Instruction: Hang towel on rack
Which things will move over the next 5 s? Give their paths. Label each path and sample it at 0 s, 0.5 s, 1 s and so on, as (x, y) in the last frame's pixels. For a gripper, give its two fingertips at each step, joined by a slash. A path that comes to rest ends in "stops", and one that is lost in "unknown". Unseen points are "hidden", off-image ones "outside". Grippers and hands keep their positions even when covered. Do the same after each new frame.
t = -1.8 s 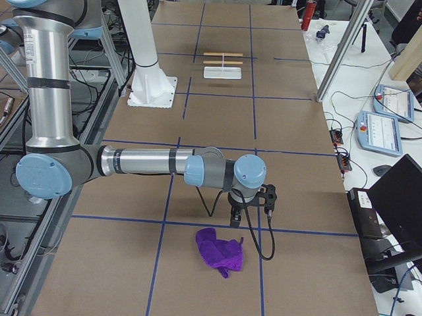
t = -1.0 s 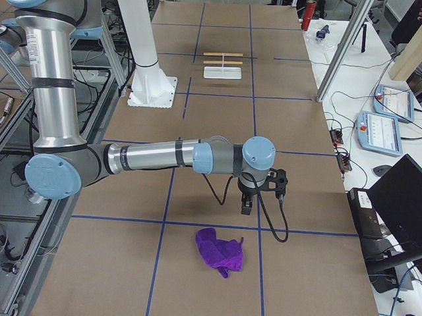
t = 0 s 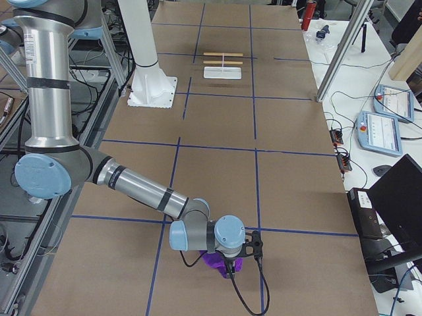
purple towel: (220, 251) (220, 252) (221, 253) (228, 240) (243, 205) (268, 140) (276, 101) (270, 80) (265, 58) (261, 43) (257, 40)
robot's left gripper: outside outside outside outside outside outside (255, 2)/(255, 5) (253, 16)/(257, 16) (248, 30)/(256, 25) (247, 30)/(257, 23) (241, 38)/(254, 28)
robot's right gripper: (228, 244)/(230, 269) (221, 250)/(222, 273) (221, 252)/(222, 265) (228, 239)/(228, 240) (253, 184)/(253, 186) (279, 123)/(279, 124) (282, 81)/(282, 82) (277, 53)/(277, 54) (267, 38)/(267, 39) (261, 31)/(260, 32) (257, 27)/(257, 28)

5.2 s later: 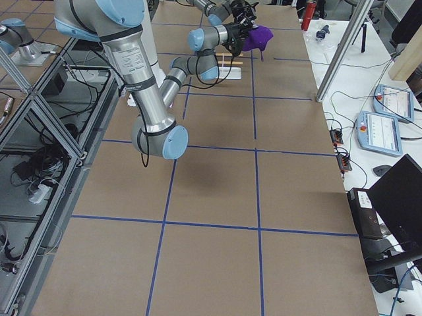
purple towel: (256, 39) (255, 37) (255, 37) (255, 37) (255, 38) (255, 38) (253, 40) (250, 47) (246, 57) (243, 64) (238, 62)
robot's left gripper: (239, 40)/(252, 30) (238, 44)/(251, 34) (240, 44)/(253, 33) (241, 44)/(253, 34) (244, 45)/(251, 39) (248, 42)/(248, 42) (247, 42)/(248, 41) (247, 42)/(248, 41) (247, 41)/(248, 41) (247, 40)/(247, 40) (243, 35)/(244, 34)
robot's right gripper: (257, 27)/(256, 28) (257, 26)/(256, 27) (256, 25)/(256, 26) (256, 25)/(256, 26) (256, 25)/(255, 26) (255, 26)/(255, 26) (256, 25)/(254, 29) (255, 16)/(249, 32) (254, 24)/(248, 43) (256, 41)/(251, 60) (259, 62)/(256, 83)

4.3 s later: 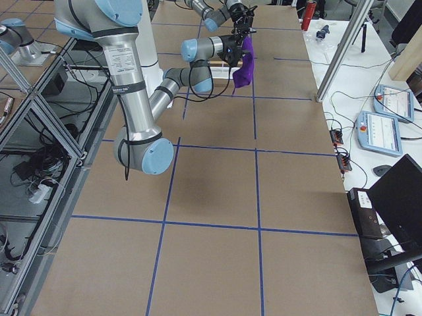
purple towel: (244, 64) (240, 63) (235, 62) (231, 61) (225, 64) (222, 63) (222, 58) (224, 54) (224, 61) (224, 65) (224, 65)
robot's left gripper: (247, 41)/(247, 41) (244, 36)/(245, 35) (241, 32)/(241, 32) (231, 47)/(231, 46) (226, 51)/(227, 51) (226, 47)/(226, 47) (229, 34)/(229, 34) (232, 30)/(232, 30) (233, 36)/(233, 36) (232, 34)/(233, 39) (239, 23)/(237, 30)
robot's right gripper: (256, 35)/(250, 54) (258, 55)/(255, 75) (261, 78)/(259, 97) (264, 95)/(263, 112) (266, 106)/(266, 122) (266, 127)/(268, 141) (262, 149)/(268, 164) (260, 162)/(267, 180) (259, 165)/(265, 184) (253, 175)/(258, 195) (244, 194)/(247, 215)

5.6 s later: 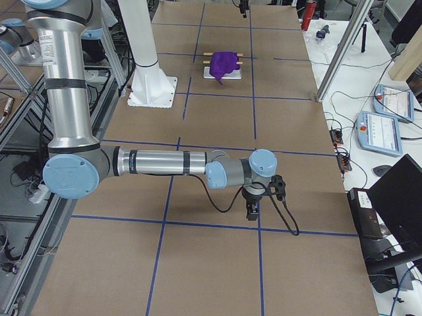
robot's left gripper: (247, 11)/(244, 18) outside/(246, 4) outside outside stops
robot's right gripper: (246, 195)/(249, 216) (247, 192)/(250, 213) (249, 189)/(250, 211) (250, 191)/(251, 214) (247, 199)/(247, 222) (247, 202)/(246, 226) (252, 193)/(250, 217) (252, 195)/(249, 219) (251, 196)/(249, 220) (250, 198)/(248, 222) (248, 201)/(247, 224)

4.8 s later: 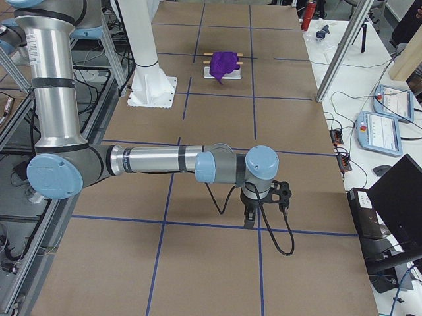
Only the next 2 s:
robot's right gripper: (249, 200)/(247, 224) (248, 201)/(246, 225) (243, 204)/(243, 228) (238, 207)/(238, 231) (238, 207)/(238, 231)

